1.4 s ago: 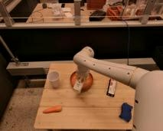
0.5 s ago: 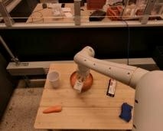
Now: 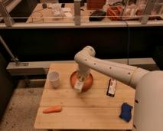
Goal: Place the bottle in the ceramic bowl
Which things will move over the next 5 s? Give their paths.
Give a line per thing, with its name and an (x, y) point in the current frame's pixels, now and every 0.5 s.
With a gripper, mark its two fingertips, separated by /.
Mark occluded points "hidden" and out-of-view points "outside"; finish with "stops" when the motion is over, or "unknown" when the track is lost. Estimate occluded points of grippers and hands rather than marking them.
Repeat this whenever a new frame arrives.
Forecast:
small clear bottle with white label: (79, 84) (80, 83) (80, 83) (80, 83) (81, 82) (81, 82) (81, 82) stops
robot's right gripper: (86, 78)/(77, 76) (85, 77)/(79, 76) (86, 77)/(79, 75) (85, 77)/(79, 75) (85, 76)/(79, 75) (86, 76)/(80, 74) (86, 75)/(80, 74) (86, 75)/(80, 74) (85, 74)/(80, 74) (86, 74)/(80, 73) (87, 74)/(79, 73)

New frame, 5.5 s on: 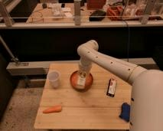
robot's right gripper: (87, 74)/(79, 73) (88, 74)/(77, 73) (89, 74)/(77, 73) (90, 74)/(75, 73) stops

